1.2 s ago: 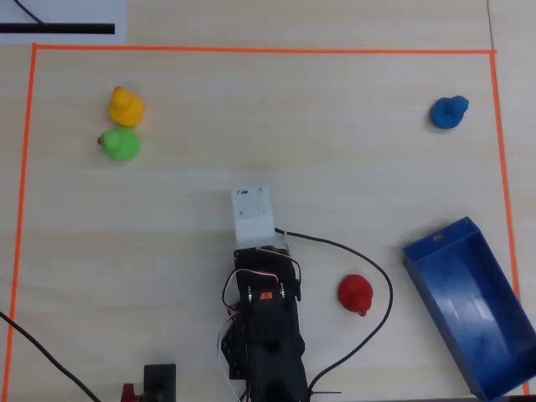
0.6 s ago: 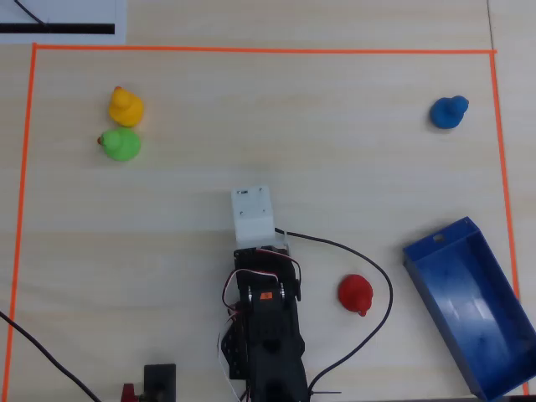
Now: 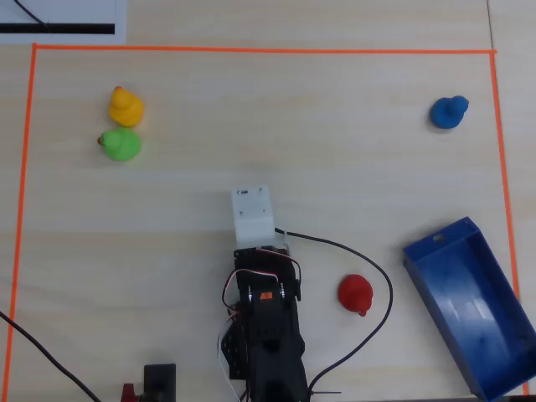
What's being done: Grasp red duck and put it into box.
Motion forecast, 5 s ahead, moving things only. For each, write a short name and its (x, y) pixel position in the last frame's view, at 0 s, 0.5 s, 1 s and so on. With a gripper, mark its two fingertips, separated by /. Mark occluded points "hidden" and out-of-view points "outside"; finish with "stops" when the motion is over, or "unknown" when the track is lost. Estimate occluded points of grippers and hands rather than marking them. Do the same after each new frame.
gripper: (260, 252)/(260, 252) (260, 252)/(260, 252) (260, 252)/(260, 252) (260, 252)/(260, 252) (260, 252)/(260, 252) (264, 248)/(264, 248) (282, 201)/(282, 201) (386, 176)/(383, 173) (413, 282)/(398, 256) (384, 301)/(371, 275) (374, 311)/(361, 284)

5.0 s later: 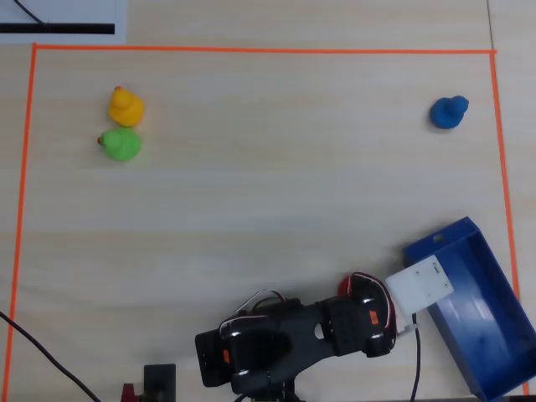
red duck: (355, 294) (357, 296) (370, 300) (418, 282) (459, 273) stops
gripper: (374, 311)/(361, 284) (371, 318)/(361, 298) (381, 317)/(378, 310) (417, 298)/(415, 290) (473, 284)/(472, 276) (466, 290)/(465, 283) (471, 293)/(468, 270) (450, 259)/(450, 259) (300, 224)/(300, 224) (264, 249)/(264, 249) (262, 250)/(262, 250)

